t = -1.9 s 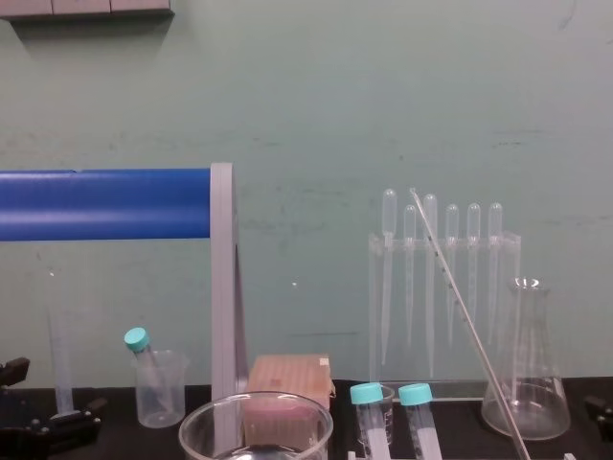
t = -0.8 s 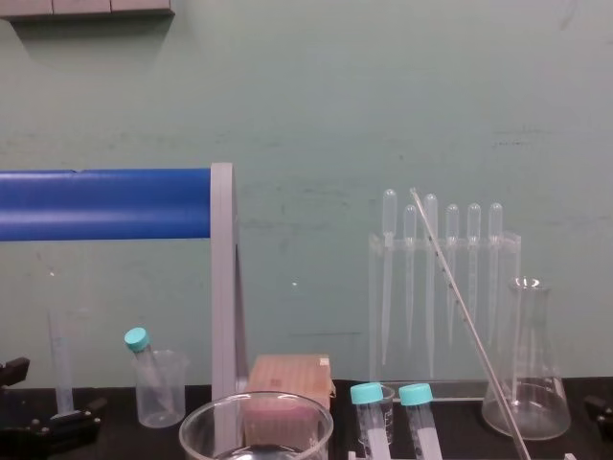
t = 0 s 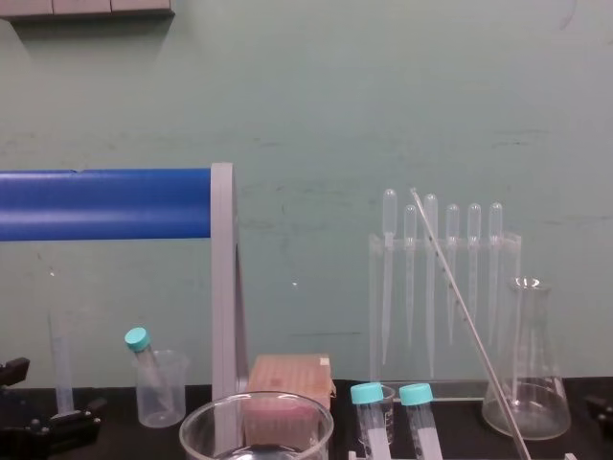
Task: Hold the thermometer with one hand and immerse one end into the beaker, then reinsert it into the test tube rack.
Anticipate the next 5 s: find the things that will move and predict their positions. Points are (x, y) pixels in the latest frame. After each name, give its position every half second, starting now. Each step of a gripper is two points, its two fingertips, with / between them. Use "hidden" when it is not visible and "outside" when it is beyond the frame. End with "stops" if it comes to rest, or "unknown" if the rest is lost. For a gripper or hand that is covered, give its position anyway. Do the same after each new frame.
right black gripper: (589, 402)/(611, 364) (583, 278)/(611, 261) (520, 238)/(568, 228) (457, 198)/(523, 194) (432, 212)/(501, 209) (416, 240)/(485, 236) (400, 268)/(469, 264) (400, 269)/(469, 265) (400, 271)/(468, 266) (406, 271)/(463, 267) (421, 269)/(453, 267)

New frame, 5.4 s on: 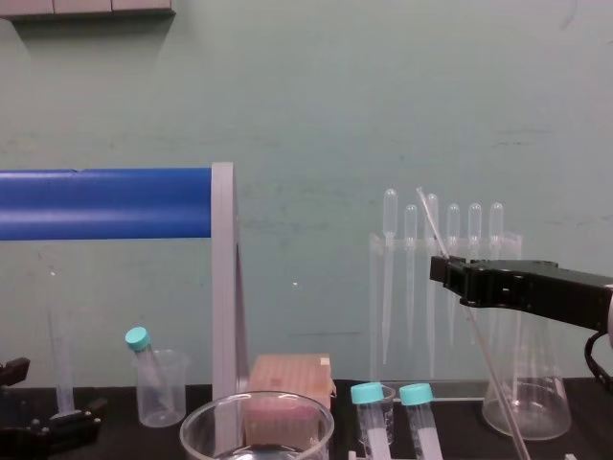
glass thermometer with red bulb: (487, 356) (490, 341) (494, 327) (509, 219) (439, 146) (342, 127) (269, 162) (242, 210) (227, 258) (225, 290) (228, 297)
right black gripper: (433, 268)/(444, 267) (440, 246)/(451, 246) (446, 224)/(458, 224) (473, 103)/(485, 105) (410, 30)/(422, 30) (309, 0)/(320, 0) (229, 21)/(240, 22) (200, 75)/(211, 78) (184, 143)/(195, 145) (179, 185)/(191, 185) (182, 194)/(193, 194)

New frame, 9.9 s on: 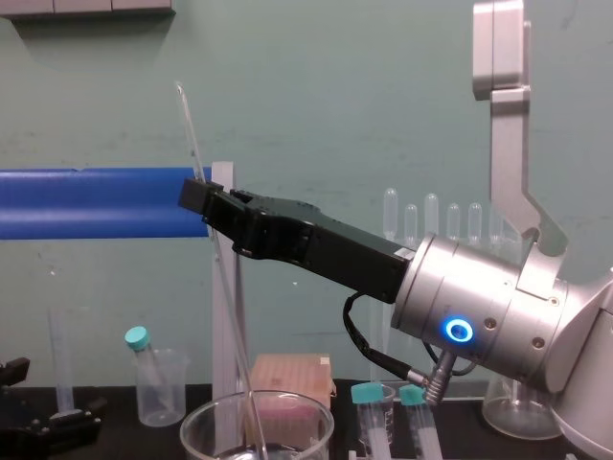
glass thermometer with red bulb: (228, 296) (228, 296) (228, 296) (228, 296) (228, 296) (244, 216) (263, 115) (439, 46) (544, 142) (539, 212) (536, 241)
right black gripper: (182, 192)/(193, 192) (182, 192)/(193, 192) (182, 192)/(193, 192) (182, 192)/(193, 192) (182, 192)/(193, 192) (205, 106)/(216, 106) (233, 0)/(244, 0) (421, 0)/(433, 0) (529, 8)/(539, 11) (519, 92)/(530, 95) (513, 120)/(523, 123)

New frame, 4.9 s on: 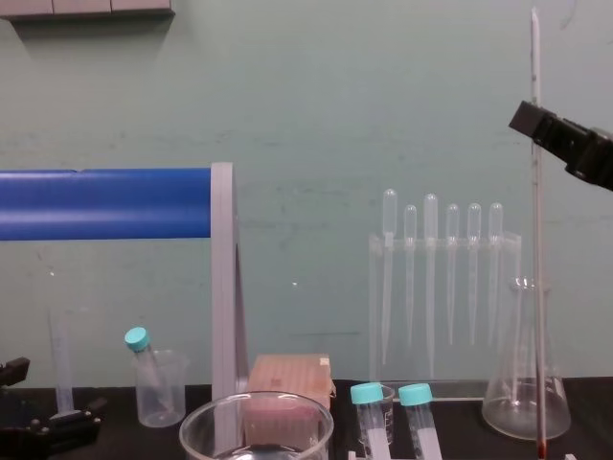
glass thermometer with red bulb: (538, 234) (529, 268) (525, 291) (516, 317) (514, 331) (514, 331) (518, 331) (498, 352) (492, 356) stops
right black gripper: (515, 113)/(526, 116) (503, 149)/(513, 151) (494, 181)/(505, 183) (480, 217)/(491, 218) (477, 234)/(488, 235) (478, 234)/(489, 235) (463, 230)/(493, 232) (454, 230)/(500, 232) (490, 261)/(534, 256) (537, 299)/(573, 286) (583, 337)/(611, 316)

